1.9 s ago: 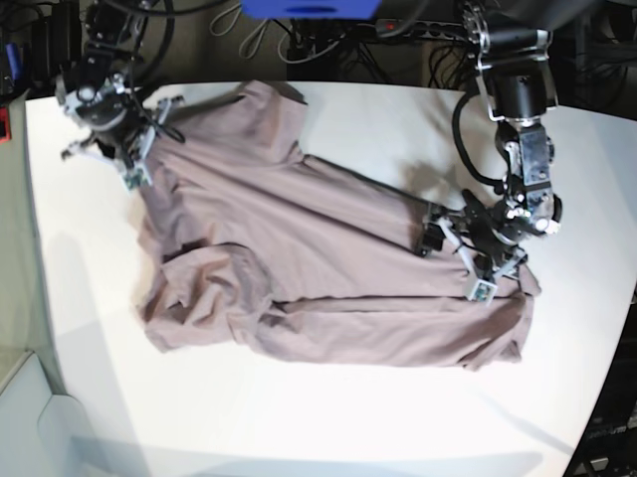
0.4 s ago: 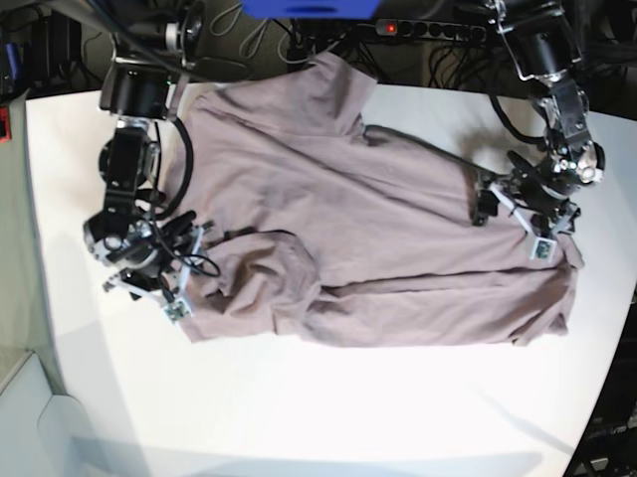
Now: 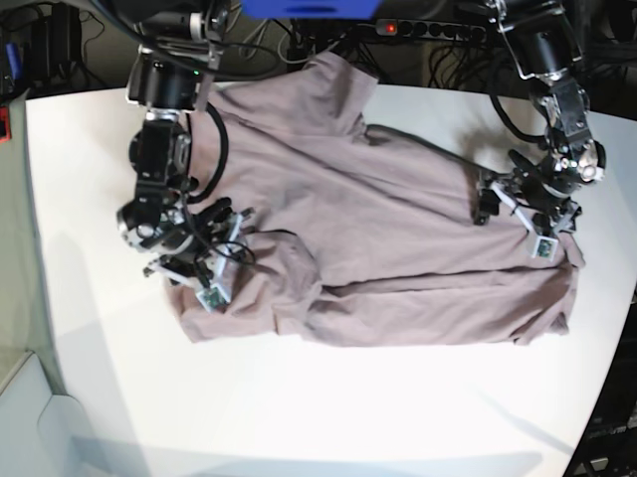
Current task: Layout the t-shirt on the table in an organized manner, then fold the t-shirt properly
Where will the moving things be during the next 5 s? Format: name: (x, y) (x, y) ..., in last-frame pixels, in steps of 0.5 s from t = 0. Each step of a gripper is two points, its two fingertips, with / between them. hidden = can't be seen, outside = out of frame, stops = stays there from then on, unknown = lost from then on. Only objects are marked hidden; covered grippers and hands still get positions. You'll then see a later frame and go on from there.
mauve t-shirt: (353, 225) (353, 225) (351, 226) (349, 227) (346, 228) (343, 229) (343, 229) (343, 229) (348, 231) (358, 241) (358, 243)
robot's left gripper: (525, 225)/(477, 214) (524, 225)/(477, 214) (523, 225)/(476, 214) (522, 219)/(474, 208) (523, 216)/(475, 205) (565, 267)/(510, 250) (593, 256)/(544, 257) (570, 260)/(532, 263) (564, 305)/(563, 306) (549, 428)/(548, 428) (575, 422)/(555, 432)
robot's right gripper: (241, 253)/(213, 267) (234, 257)/(231, 259) (226, 356)/(224, 357) (288, 459)/(287, 460) (267, 425)/(236, 432) (262, 289)/(229, 305) (248, 210)/(216, 227) (252, 194)/(221, 210) (252, 194)/(222, 209) (248, 192)/(225, 203) (249, 183)/(225, 194)

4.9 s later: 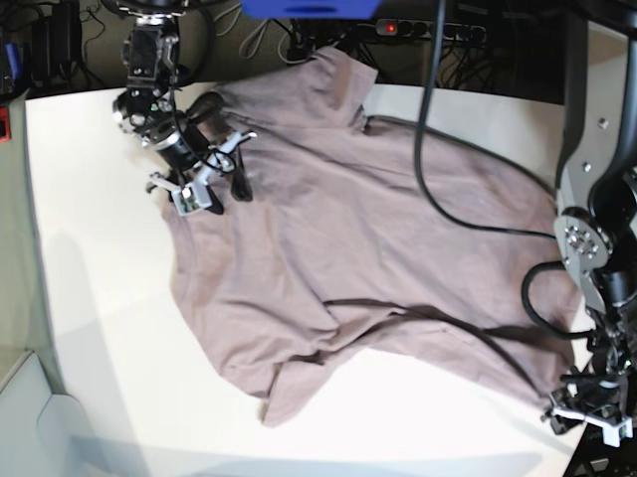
mauve t-shirt: (358, 243) (358, 243) (358, 243) (358, 243) (358, 243) (358, 243) (358, 243) (358, 243) (359, 242) (366, 234) (373, 224)
robot's left gripper: (573, 423)/(554, 432) (609, 306)/(584, 318) (603, 222)/(579, 231) (585, 223)/(562, 234) (598, 229)/(580, 245) (581, 242)/(574, 248) (635, 215)/(631, 219) (597, 230)/(584, 243) (579, 239)/(579, 240) (628, 189)/(627, 190) (611, 141)/(603, 149)
robot's right gripper: (249, 185)/(225, 196) (249, 182)/(225, 192) (249, 182)/(226, 193) (249, 182)/(226, 193) (244, 181)/(221, 193) (239, 180)/(215, 192) (238, 182)/(215, 194) (237, 184)/(214, 196) (229, 184)/(206, 195) stops

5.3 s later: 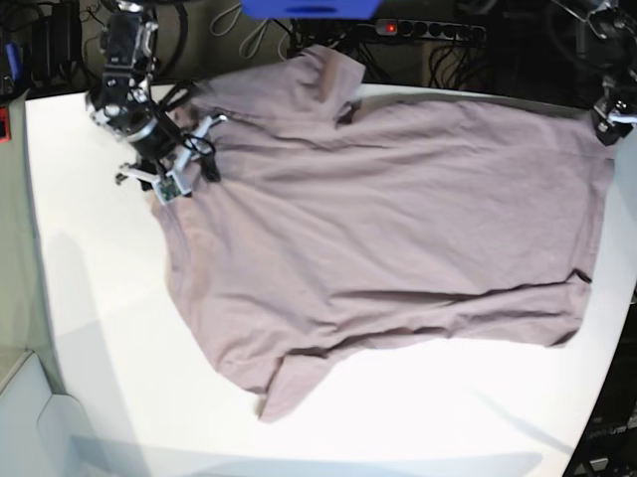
mauve t-shirt: (372, 222) (366, 216) (366, 214) (361, 200) (359, 191) (360, 191) (362, 192) (364, 193) (361, 198) stops
robot's left gripper: (624, 130)/(607, 146) (606, 226)/(585, 241) (567, 219)/(546, 233) (570, 200)/(549, 214) (570, 223)/(548, 236) (556, 217)/(536, 231) (556, 215)/(537, 228) (556, 214)/(536, 228) (558, 208)/(538, 221) (558, 205)/(538, 218) (579, 234)/(556, 246)
robot's right gripper: (212, 175)/(188, 187) (198, 210)/(172, 224) (229, 280)/(207, 293) (172, 209)/(148, 222) (185, 259)/(158, 275) (264, 301)/(235, 325) (282, 292)/(254, 314) (273, 318)/(272, 319) (231, 371)/(230, 371) (240, 363)/(214, 375) (236, 286)/(209, 303)

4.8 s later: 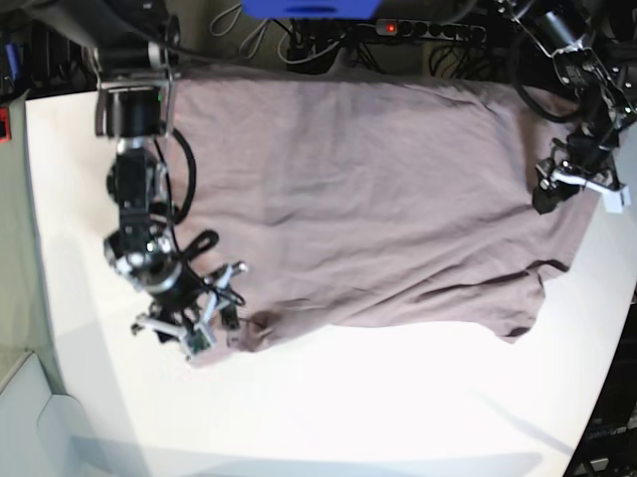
robot's left gripper: (561, 199)/(540, 211) (563, 236)/(542, 250) (601, 278)/(581, 293) (552, 309)/(529, 323) (538, 300)/(516, 315) (519, 337)/(519, 337) (552, 328)/(540, 338) (534, 316)/(507, 335) (524, 307)/(507, 319) (513, 303)/(513, 303) (539, 378)/(538, 378)
robot's right gripper: (234, 333)/(206, 348) (169, 280)/(143, 290) (174, 317)/(148, 324) (172, 295)/(147, 302) (168, 286)/(142, 294) (168, 277)/(142, 285) (162, 274)/(136, 281) stops

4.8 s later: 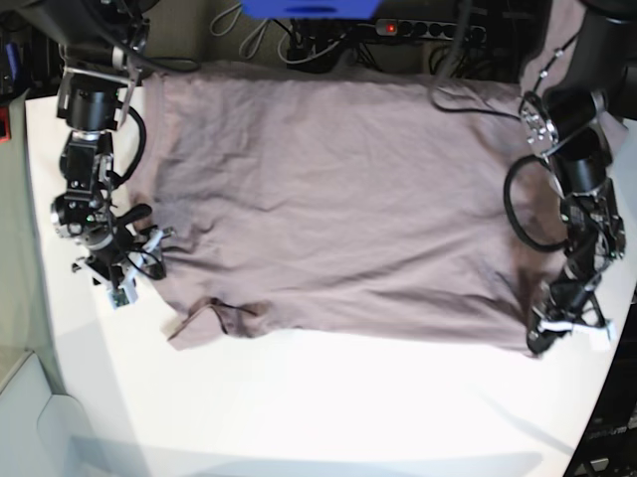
mauve t-shirt: (354, 201) (355, 205) (355, 207) (353, 206) (351, 206) (354, 206) (366, 202) (372, 198) (370, 197) (366, 197) (362, 197)
robot's left gripper: (536, 355)/(535, 355) (531, 380)/(531, 381) (548, 437)/(548, 437) (520, 396)/(517, 399) (518, 384)/(503, 393) (548, 252)/(545, 254) (595, 191)/(593, 193) (596, 161)/(594, 163) (617, 149)/(615, 150) (594, 175)/(591, 177) (586, 165)/(583, 167)
robot's right gripper: (163, 274)/(137, 282) (163, 275)/(137, 282) (163, 274)/(137, 282) (163, 274)/(138, 281) (164, 272)/(138, 280) (160, 280)/(136, 288) (187, 299)/(163, 306) (191, 305)/(169, 311) (169, 346)/(143, 355) (257, 281)/(256, 282) (184, 318)/(183, 318)

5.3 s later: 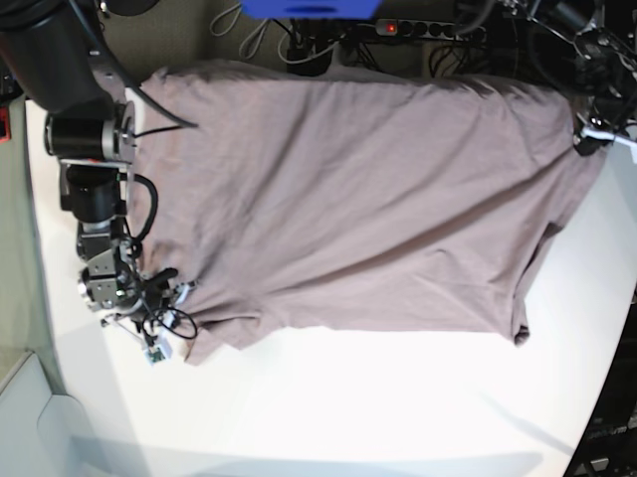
mauve t-shirt: (356, 195) (350, 192) (341, 193) (335, 194) (331, 194) (328, 195) (326, 195) stops
robot's left gripper: (583, 147)/(581, 149) (560, 264)/(556, 265) (490, 308)/(487, 309) (576, 343)/(573, 345) (501, 334)/(496, 336) (525, 339)/(506, 346) (495, 331)/(480, 336) (524, 331)/(524, 331) (548, 352)/(548, 352) (570, 387)/(565, 389) (509, 307)/(503, 309)
robot's right gripper: (175, 322)/(174, 322) (186, 322)/(185, 322) (173, 312)/(172, 312) (138, 304)/(137, 304) (143, 305)/(142, 306) stops

